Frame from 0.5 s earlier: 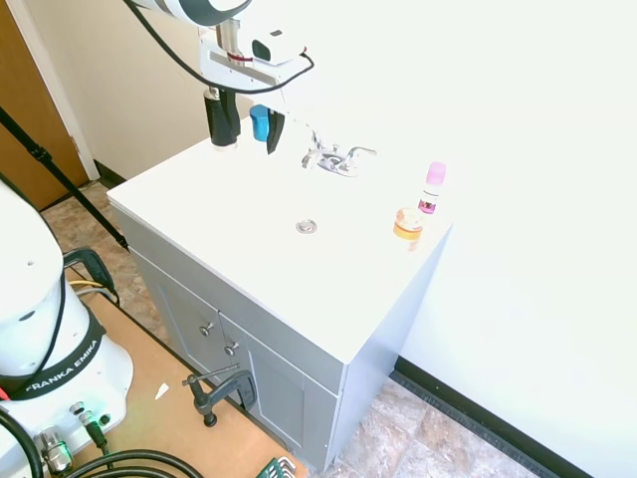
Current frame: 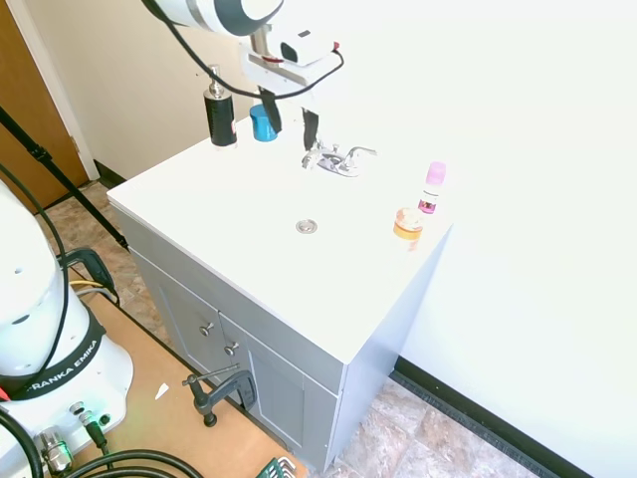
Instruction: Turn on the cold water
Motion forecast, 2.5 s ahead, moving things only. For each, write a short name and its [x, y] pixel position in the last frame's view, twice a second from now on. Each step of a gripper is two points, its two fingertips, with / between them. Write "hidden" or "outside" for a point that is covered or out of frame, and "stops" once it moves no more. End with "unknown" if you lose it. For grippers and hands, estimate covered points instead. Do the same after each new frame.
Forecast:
robot gripper with black fingers: [278, 132]/[308, 150] [353, 130]/[379, 145] [371, 140]/[397, 153] [364, 146]/[390, 160] [357, 152]/[382, 166] [351, 156]/[376, 171]

